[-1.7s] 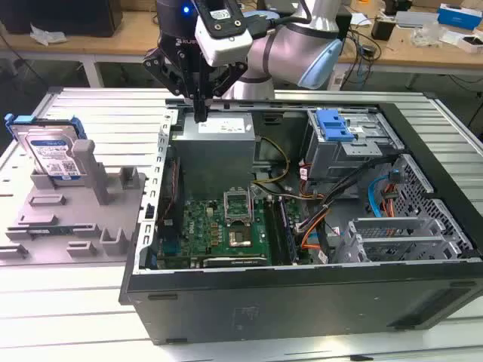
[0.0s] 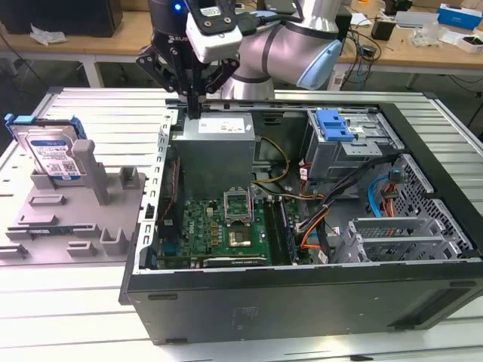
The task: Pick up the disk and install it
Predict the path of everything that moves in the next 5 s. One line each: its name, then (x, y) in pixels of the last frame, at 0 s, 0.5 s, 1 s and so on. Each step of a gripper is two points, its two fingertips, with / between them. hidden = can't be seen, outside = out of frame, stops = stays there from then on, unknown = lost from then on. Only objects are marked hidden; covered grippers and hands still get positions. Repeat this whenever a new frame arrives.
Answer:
gripper: (193, 114)/(193, 114) (175, 107)/(174, 107) (156, 104)/(156, 104) (141, 102)/(140, 102) (122, 100)/(121, 100) (103, 98)/(102, 98) (83, 97)/(82, 97) (65, 96)/(65, 96) (57, 95)/(56, 95) stops

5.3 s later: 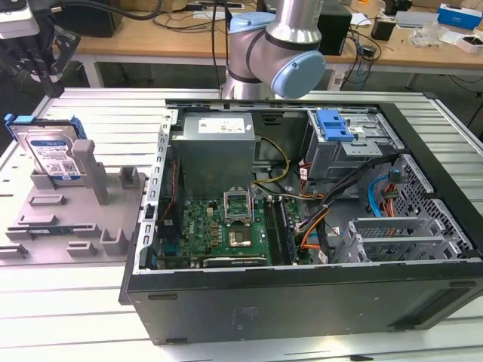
gripper: (56, 95)/(55, 95) (55, 95)/(55, 95) (55, 96)/(54, 96) (54, 97)/(54, 97) (57, 97)/(50, 98) (64, 95)/(42, 100) (66, 94)/(39, 101) (65, 94)/(39, 103) stops

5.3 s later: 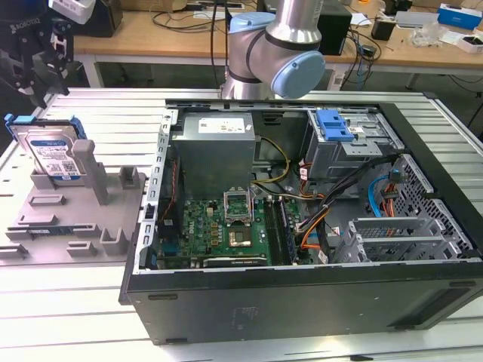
gripper: (61, 94)/(41, 106) (60, 95)/(42, 107) (59, 95)/(42, 108) (57, 96)/(44, 110) (56, 97)/(46, 111) (56, 97)/(46, 111) (61, 96)/(51, 110) (55, 96)/(46, 110) (48, 95)/(38, 109) (37, 97)/(27, 111) (34, 99)/(23, 112)

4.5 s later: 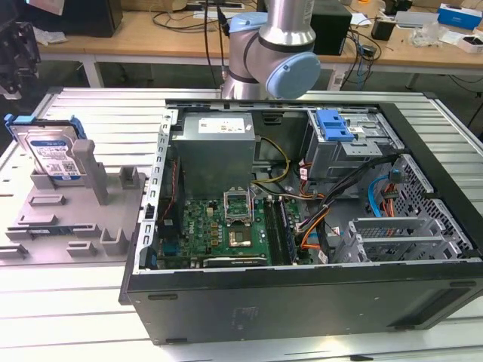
gripper: (37, 97)/(27, 111) (34, 99)/(23, 112) (34, 99)/(23, 113) (32, 103)/(21, 116) (32, 105)/(22, 119) (32, 107)/(22, 120) (32, 110)/(22, 124) (32, 112)/(22, 126) (32, 114)/(22, 128) (32, 117)/(23, 131) (32, 118)/(24, 132)

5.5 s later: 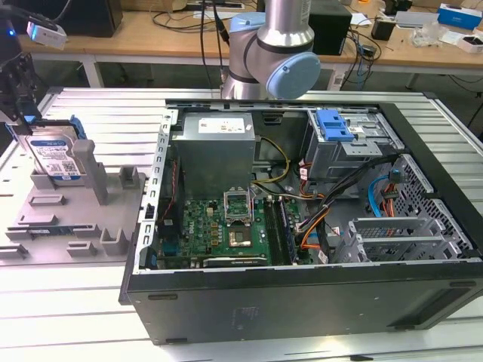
gripper: (34, 120)/(25, 134) (34, 122)/(26, 136) (35, 122)/(26, 136) (35, 123)/(26, 138) (35, 125)/(27, 139) (36, 126)/(27, 140) (37, 128)/(28, 142) (37, 129)/(29, 143) stops

